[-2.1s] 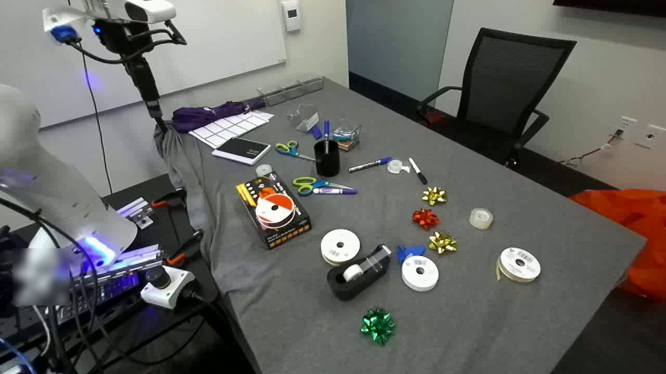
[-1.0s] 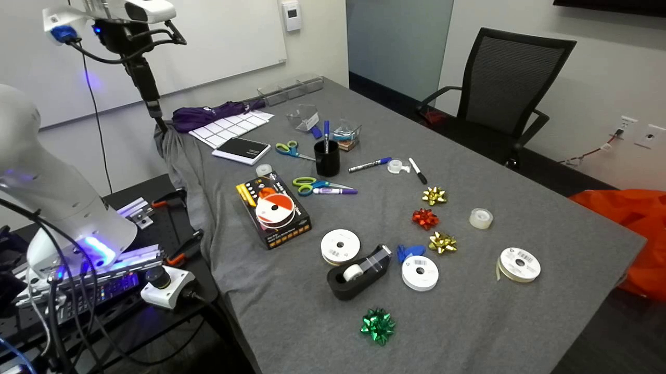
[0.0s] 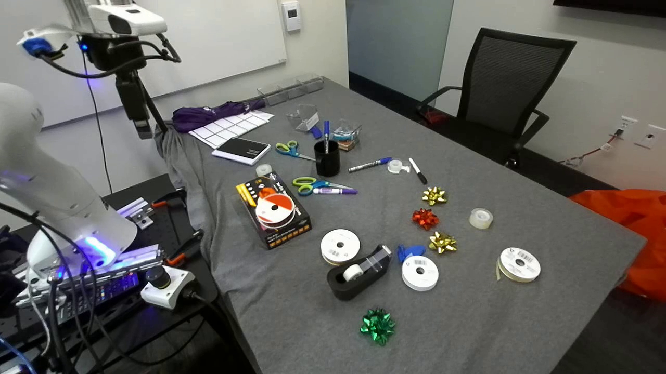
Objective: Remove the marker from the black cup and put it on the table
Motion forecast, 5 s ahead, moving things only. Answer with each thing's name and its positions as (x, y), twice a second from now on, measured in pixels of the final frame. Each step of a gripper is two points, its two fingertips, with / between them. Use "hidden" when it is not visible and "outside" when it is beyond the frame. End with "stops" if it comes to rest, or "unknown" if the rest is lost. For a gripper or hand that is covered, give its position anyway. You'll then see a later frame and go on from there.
gripper: (149, 135)/(145, 119) (136, 156)/(141, 139) (136, 156)/(142, 139) (136, 156)/(142, 139) (136, 156)/(142, 139) (136, 156)/(142, 139) (149, 143)/(158, 124) (205, 119)/(209, 100) (250, 107)/(254, 90) (281, 102)/(293, 82) (301, 112)/(320, 95)

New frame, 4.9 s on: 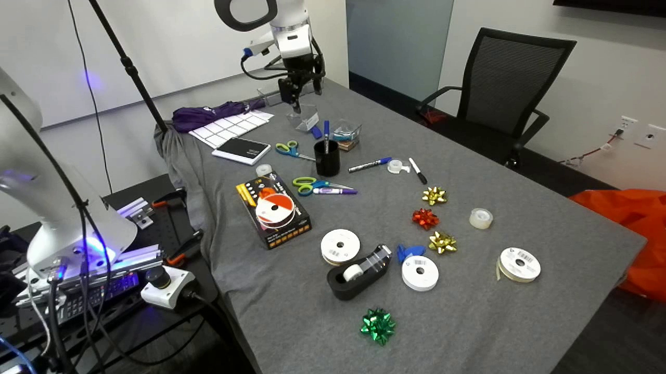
blue-capped marker: (327, 144) (327, 144) (327, 144) (327, 144) (327, 144) (331, 145) (333, 140) (323, 138) (306, 139) (299, 159) (293, 180)
gripper: (300, 112)/(318, 94) (301, 114)/(323, 98) (302, 126)/(328, 117) (310, 126)/(336, 121) (321, 133)/(343, 128) (330, 138)/(339, 136) (333, 133)/(338, 132) (323, 114)/(328, 112) (298, 113)/(304, 112) (289, 150)/(295, 149) (291, 168)/(303, 163)

